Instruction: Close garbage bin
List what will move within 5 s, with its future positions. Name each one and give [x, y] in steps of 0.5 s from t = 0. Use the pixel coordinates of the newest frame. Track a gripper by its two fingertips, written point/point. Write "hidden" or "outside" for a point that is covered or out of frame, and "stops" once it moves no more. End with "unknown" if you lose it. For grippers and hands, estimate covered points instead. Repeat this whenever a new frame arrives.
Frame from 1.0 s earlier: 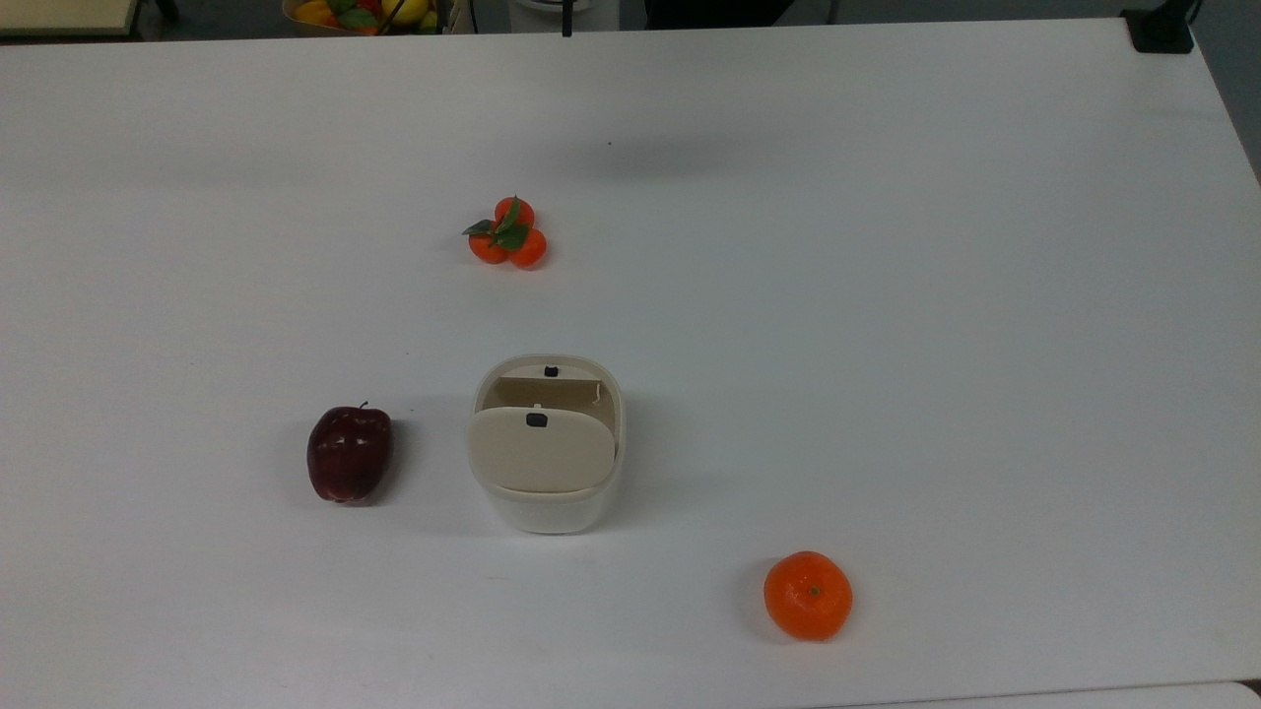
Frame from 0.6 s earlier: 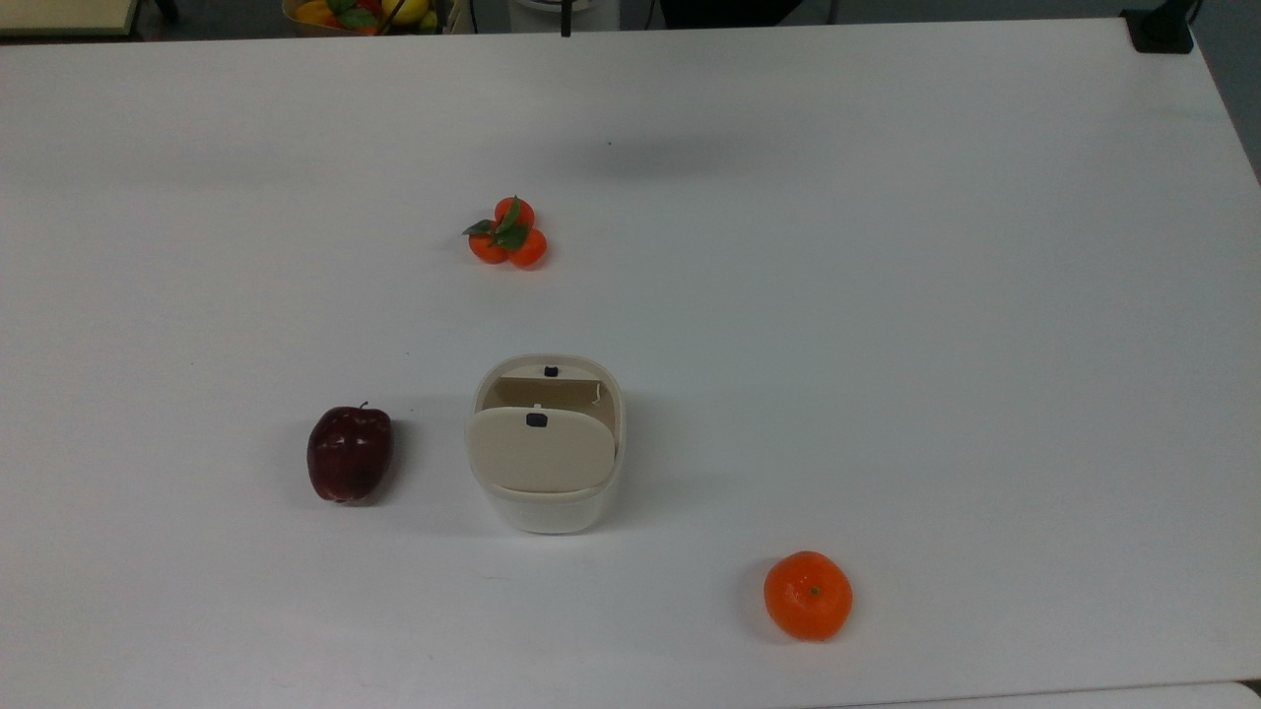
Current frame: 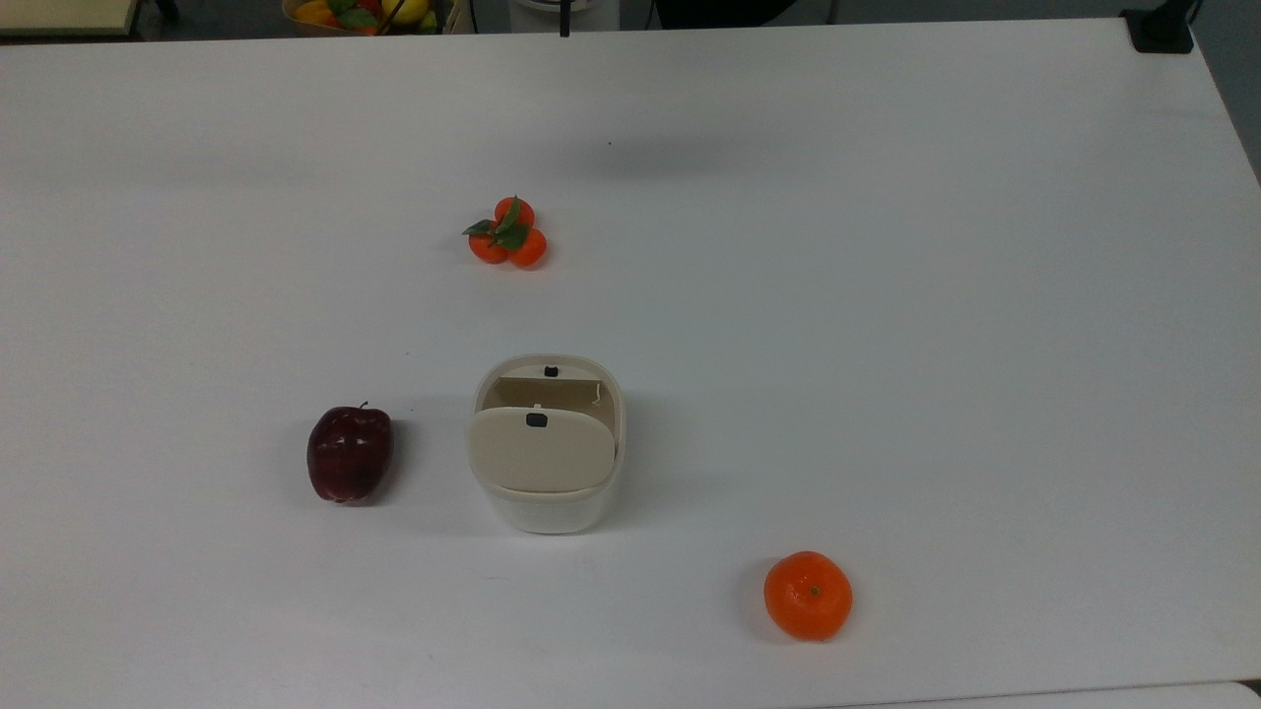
gripper: [449, 20]/[560, 30] [452, 23]/[556, 32] [488, 37]/[513, 38] [499, 60]/[501, 60] [500, 184]/[501, 184] [503, 282]/[504, 282] [514, 387]/[516, 388] [523, 436]/[524, 436] [523, 437]/[524, 437] [521, 421]/[522, 421] [532, 388]/[533, 388]

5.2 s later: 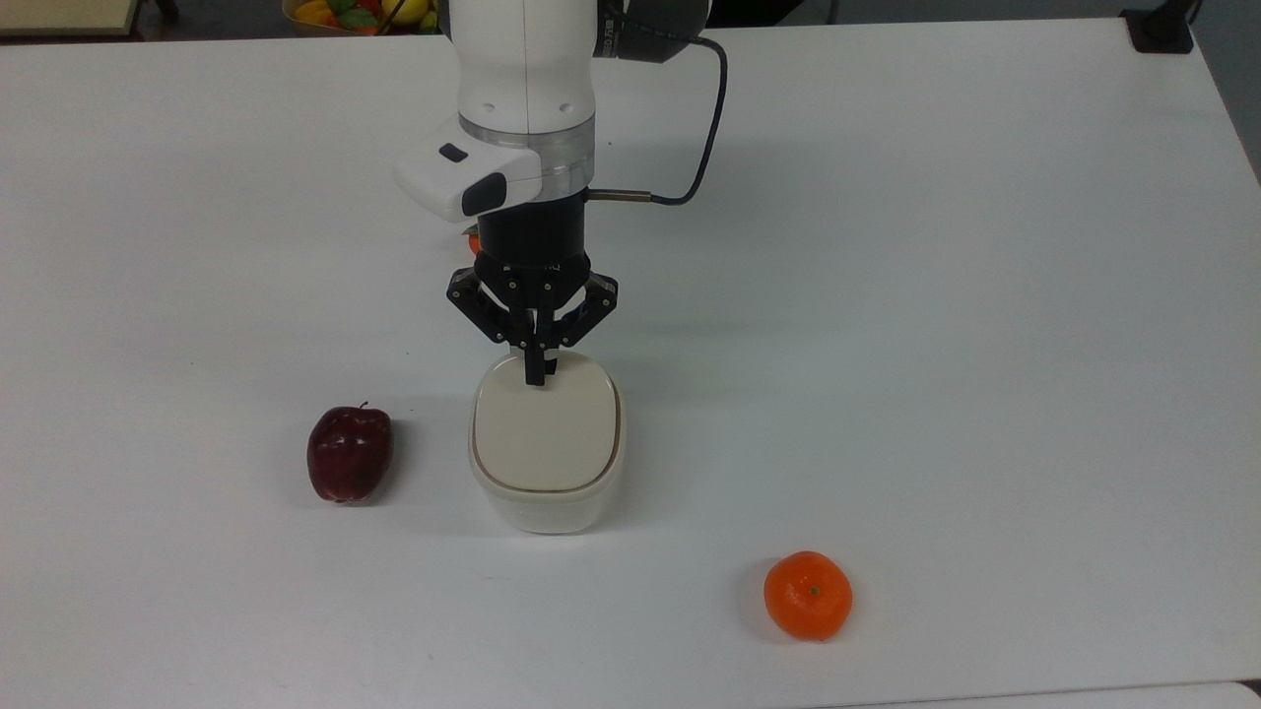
gripper: [536, 381]/[537, 381] [538, 383]/[539, 383] [540, 388]/[541, 388] [541, 389]/[542, 390] [541, 389]/[542, 390] [543, 389]/[544, 389] [534, 302]/[535, 302] [534, 137]/[535, 137] [521, 40]/[523, 40] [479, 32]/[542, 36] [445, 19]/[556, 26]

